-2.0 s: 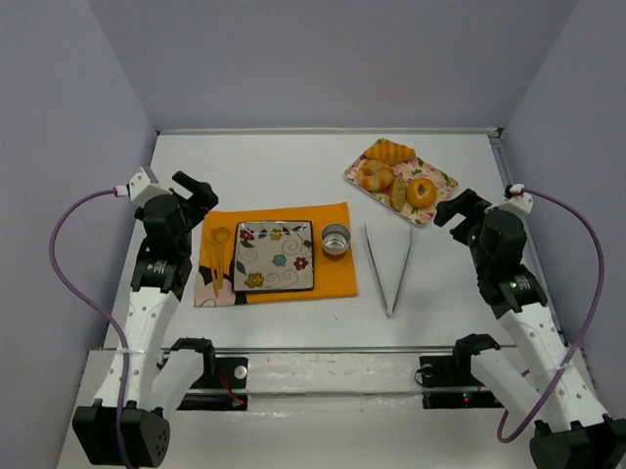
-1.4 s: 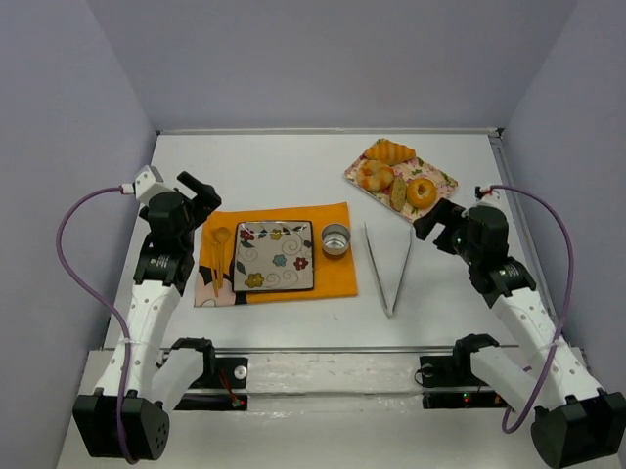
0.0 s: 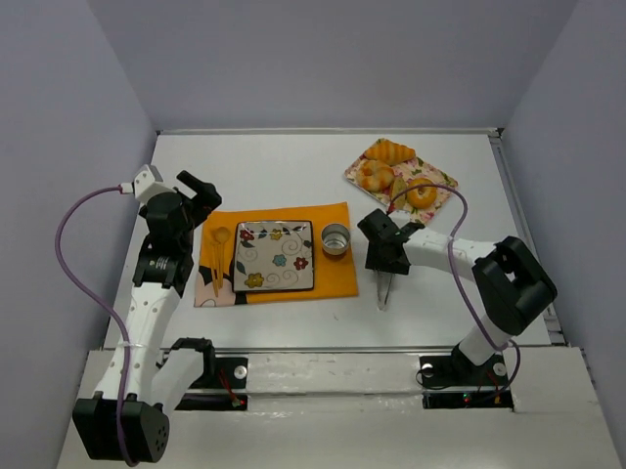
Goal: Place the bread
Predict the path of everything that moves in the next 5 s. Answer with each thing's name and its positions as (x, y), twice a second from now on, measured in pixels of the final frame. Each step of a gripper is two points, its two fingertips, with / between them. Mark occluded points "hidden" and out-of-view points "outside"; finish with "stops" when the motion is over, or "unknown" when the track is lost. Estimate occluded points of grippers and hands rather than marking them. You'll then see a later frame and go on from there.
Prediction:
metal tongs: (387, 263) (407, 231) (450, 199) (441, 201) (435, 204) (424, 199) (409, 189) (324, 232) (305, 246) (321, 216) (399, 186)
small orange bagel: (422, 192) (422, 192) (422, 192) (421, 192) (421, 192) (403, 176) (375, 156) (283, 223) (266, 248) stops
robot's left gripper: (184, 205)/(210, 185) (184, 205)/(210, 184) (185, 206)/(210, 185) (187, 207)/(213, 186) (187, 207)/(213, 187) (193, 208)/(219, 189) (209, 202)/(235, 187) stops
robot's right gripper: (376, 266)/(396, 269) (397, 238)/(407, 241) (441, 207)/(454, 213) (433, 205)/(448, 212) (430, 207)/(445, 213) (433, 212)/(436, 213) (406, 194)/(409, 194) (314, 240)/(317, 237) (300, 256)/(309, 247) (309, 232)/(325, 221) (391, 189)/(412, 189)

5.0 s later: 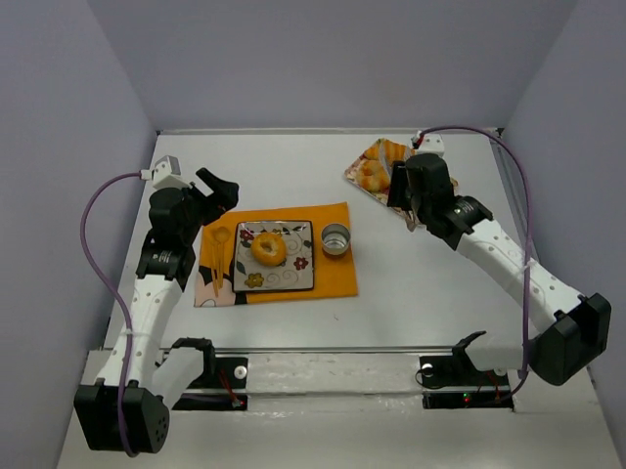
metal tongs: (399, 186) (402, 200) (405, 202) (383, 211) (340, 245) (297, 278) (333, 242) (378, 197) (404, 185) (394, 185) (396, 183)
oval bread slice: hidden hidden (403, 178) (369, 191) (314, 234) (259, 278) stops
robot's right gripper: (391, 189)/(412, 190) (397, 213)/(420, 214) (406, 218)/(414, 218) (352, 216)/(359, 211) (307, 281)/(310, 274) (301, 288)/(308, 270) (306, 270)/(316, 249) (351, 206)/(369, 198) (398, 190)/(421, 192) (388, 190)/(409, 192) (391, 193)/(401, 195)

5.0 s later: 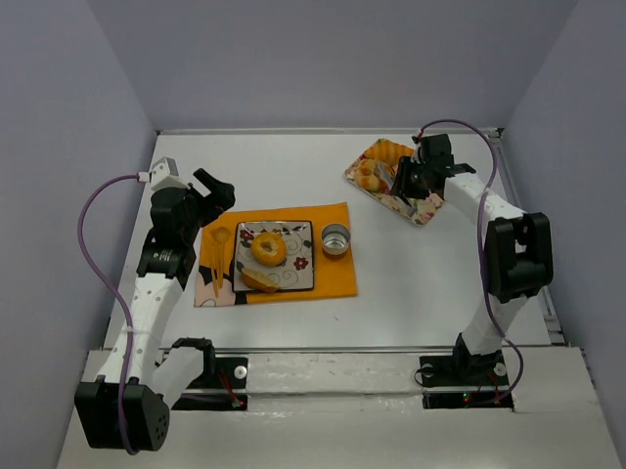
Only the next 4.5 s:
metal tongs: (396, 183) (401, 164) (328, 229) (331, 249) (346, 239) (403, 212) (464, 198) (462, 230) (462, 242) (462, 242)
large round twisted bun: (374, 175) (366, 139) (278, 232) (287, 260) stops
robot's right gripper: (391, 193)/(401, 195) (395, 171)/(405, 170) (330, 238)/(335, 230) (333, 261)/(339, 245) (332, 255)/(342, 236) (333, 212)/(347, 199) (457, 199)/(476, 208) (457, 233)/(482, 247) (455, 221)/(485, 239) (468, 200)/(496, 220)

